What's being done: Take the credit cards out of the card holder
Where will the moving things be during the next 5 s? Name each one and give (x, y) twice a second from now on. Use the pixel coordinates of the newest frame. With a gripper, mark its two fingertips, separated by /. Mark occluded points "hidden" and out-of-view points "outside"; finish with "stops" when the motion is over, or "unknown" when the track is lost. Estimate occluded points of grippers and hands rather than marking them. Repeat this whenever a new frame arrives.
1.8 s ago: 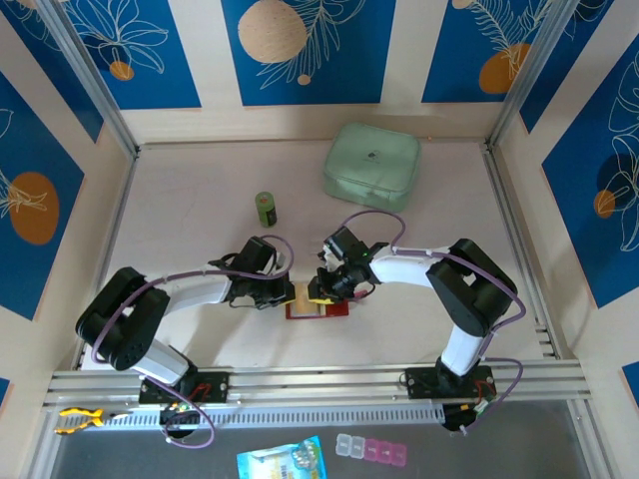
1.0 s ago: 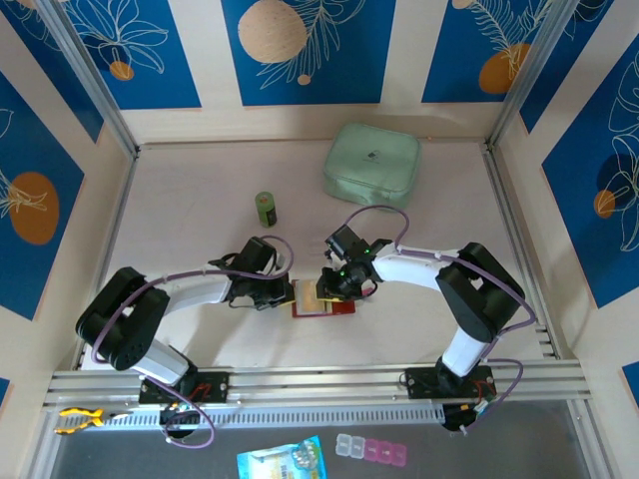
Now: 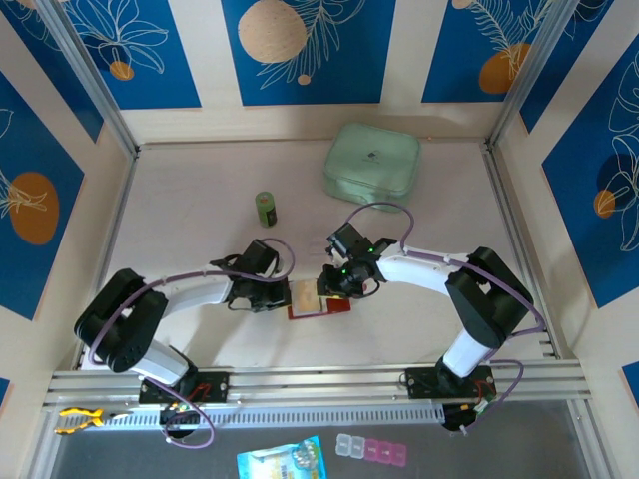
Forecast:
gold credit card: (309, 297) (307, 297) (307, 296) (307, 296) (307, 296) (308, 296) (310, 296) (312, 296) (313, 296) (313, 296) (321, 294)
robot's left gripper: (289, 304)/(289, 304) (285, 300)/(286, 300) (293, 293)/(295, 292) (293, 297)/(294, 297) (293, 297)/(294, 297) (293, 297)/(294, 297) (293, 297)/(294, 297) (296, 293)/(297, 293) (302, 295)/(303, 295) stops

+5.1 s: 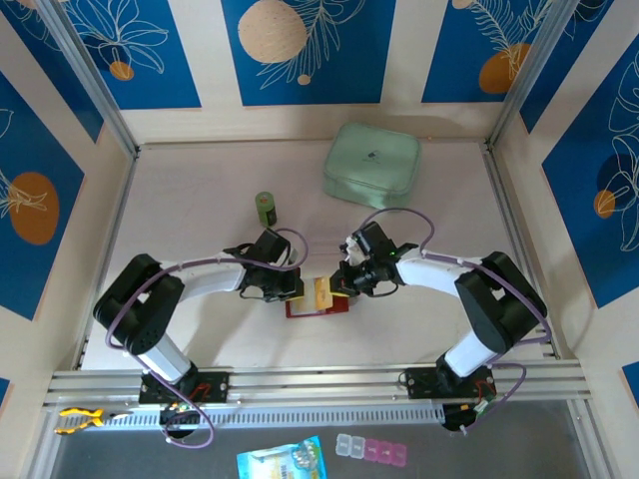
gold credit card: (323, 293) (334, 277) (337, 242) (330, 231) (329, 238) (328, 247) stops
robot's left gripper: (302, 296)/(302, 295) (301, 289)/(303, 288) (284, 288)/(286, 287) (272, 285)/(275, 285) (265, 285)/(267, 284) stops
robot's right gripper: (331, 290)/(331, 291) (341, 274)/(342, 274) (344, 240)/(345, 239) (333, 225)/(334, 225) (334, 236)/(334, 236) (333, 243)/(333, 243) (331, 247)/(331, 242) (332, 225)/(332, 223) (330, 236)/(330, 234) stops

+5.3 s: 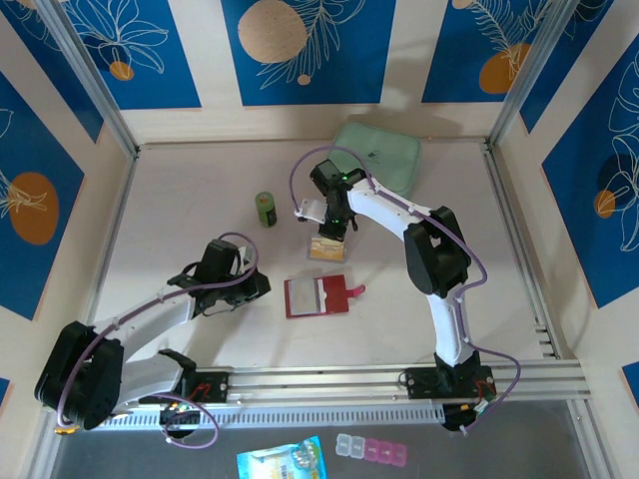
robot's left gripper: (267, 288)/(269, 287) (269, 289)/(271, 288) (275, 292)/(277, 291) (279, 293)/(282, 291) (282, 294)/(285, 293) (285, 298)/(286, 297) (289, 297)/(289, 297) (285, 299)/(285, 299) stops
robot's right gripper: (330, 235)/(330, 233) (330, 233)/(332, 229) (338, 261)/(342, 260) (340, 257)/(347, 258) (340, 256)/(346, 256) (322, 268)/(328, 269) (305, 288)/(313, 290) (300, 293)/(310, 295) (301, 295)/(311, 297) (306, 293)/(315, 295) (310, 294)/(319, 296)

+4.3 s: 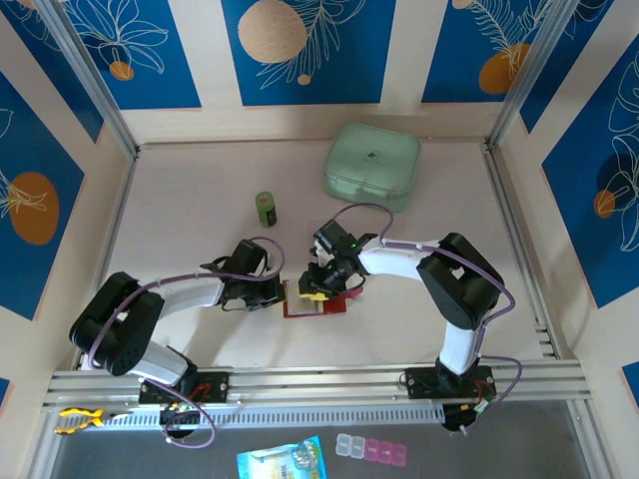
robot's left gripper: (284, 299)/(284, 299) (284, 298)/(284, 298) (285, 291)/(290, 289) (295, 294)/(301, 292) (302, 294)/(307, 292) (320, 282)/(329, 278) (325, 286)/(335, 282) (300, 285)/(306, 283) (288, 292)/(291, 290) stops
robot's right gripper: (303, 294)/(313, 296) (308, 293)/(318, 296) (310, 295)/(319, 297) (310, 295)/(319, 297) (313, 292)/(323, 295) (333, 278)/(342, 281) (341, 274)/(350, 278) (323, 283)/(331, 286) (313, 287)/(322, 289) (309, 291)/(316, 292) (308, 291)/(313, 292)

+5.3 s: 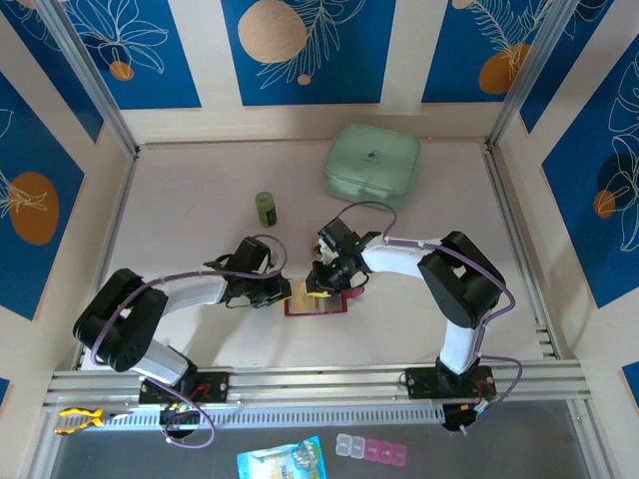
second gold credit card: (304, 295) (309, 294) (309, 294) (308, 295) (308, 295) (308, 295) (309, 295) (310, 295) (310, 295) (312, 295) (320, 293)
robot's right gripper: (310, 292)/(315, 293) (313, 293)/(319, 293) (315, 289)/(320, 289) (309, 289)/(315, 289) (311, 293)/(317, 294) (313, 291)/(319, 292) (317, 287)/(323, 289) (316, 290)/(323, 292) (313, 294)/(319, 296) (317, 292)/(319, 293) (327, 289)/(328, 289)

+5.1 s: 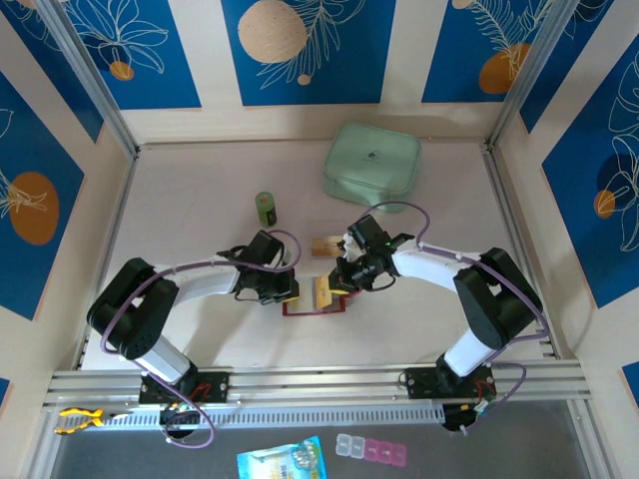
second gold credit card: (323, 292) (332, 261) (336, 239) (329, 235) (332, 243) (330, 244) (330, 244) (330, 244) hidden hidden hidden
robot's left gripper: (297, 296)/(298, 296) (297, 285)/(299, 284) (282, 289)/(284, 288) (275, 289)/(278, 288) (272, 290)/(275, 289) (275, 294)/(277, 293) (281, 294)/(282, 293) stops
robot's right gripper: (331, 289)/(331, 289) (340, 262)/(341, 261) (345, 237)/(345, 236) (335, 231)/(335, 231) (336, 237)/(336, 233) (333, 227)/(334, 223) (327, 243)/(329, 242) (310, 267)/(315, 268) (302, 285)/(310, 287) (299, 292)/(309, 294) (301, 293)/(311, 295)

